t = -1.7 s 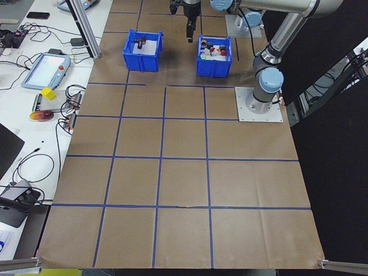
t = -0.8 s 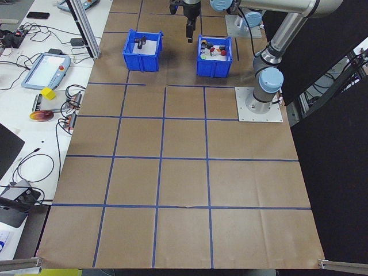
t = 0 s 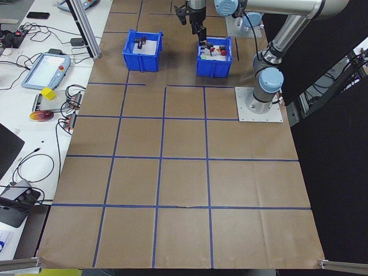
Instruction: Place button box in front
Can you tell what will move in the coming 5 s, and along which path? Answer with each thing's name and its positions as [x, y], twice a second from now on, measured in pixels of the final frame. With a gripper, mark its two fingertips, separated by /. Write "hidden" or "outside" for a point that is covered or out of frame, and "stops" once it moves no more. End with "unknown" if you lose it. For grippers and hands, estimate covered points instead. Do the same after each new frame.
blue bin full of colorful buttons: [214, 57] [214, 57] [214, 57] [214, 57] [214, 57] [214, 57] [214, 54] [214, 50] [212, 47] [200, 49] [173, 46]
blue bin with few dark parts: [143, 51] [143, 51] [143, 51] [143, 51] [143, 51] [143, 51] [142, 51] [142, 51] [141, 48] [132, 26] [140, 13]
left gripper: outside outside outside outside [154, 26]/[170, 27] [154, 37]/[169, 37] [154, 41]/[166, 41] [155, 41]/[162, 41] [154, 39]/[157, 39] [147, 18]/[150, 18] outside
right gripper: [201, 42]/[204, 47] [208, 42]/[218, 45] [216, 41]/[232, 44] [221, 44]/[237, 46] [225, 47]/[240, 49] [225, 53]/[239, 56] [225, 52]/[236, 55] [226, 48]/[233, 49] [226, 44]/[228, 44] [214, 45]/[217, 46] [188, 43]/[191, 44]

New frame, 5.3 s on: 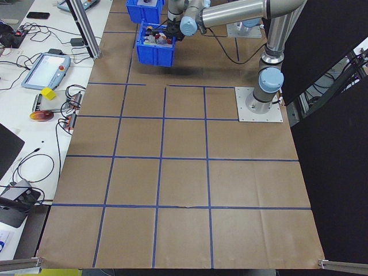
blue bin full of colorful buttons: [156, 45] [146, 45] [139, 46] [140, 49] [140, 51] stops
blue bin with few dark parts: [145, 5] hidden hidden hidden [177, 3] [181, 6] [184, 10] [187, 15] [189, 20] [191, 26] [191, 32]
left gripper: outside outside outside outside outside outside [197, 4]/[200, 4] [200, 8]/[202, 8] [202, 13]/[205, 13] [205, 18]/[208, 18] [205, 24]/[208, 24]
right gripper: [171, 41]/[174, 42] [161, 42]/[164, 42] [154, 43]/[156, 43] [154, 45]/[157, 46] [153, 47]/[158, 47] [150, 45]/[160, 46] [148, 43]/[162, 45] [160, 40]/[171, 42] [175, 37]/[182, 40] [191, 34]/[193, 38] [197, 34]/[197, 38]

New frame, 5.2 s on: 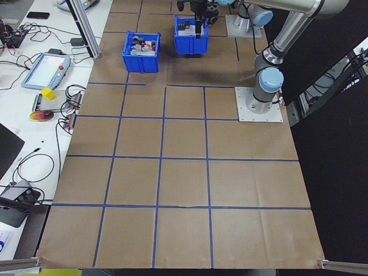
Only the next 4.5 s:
blue bin with few dark parts: [191, 35] [191, 41] [192, 45] stops
left gripper: [205, 27]/[208, 27] [204, 32]/[209, 33] [204, 36]/[209, 37] outside outside outside outside outside outside outside

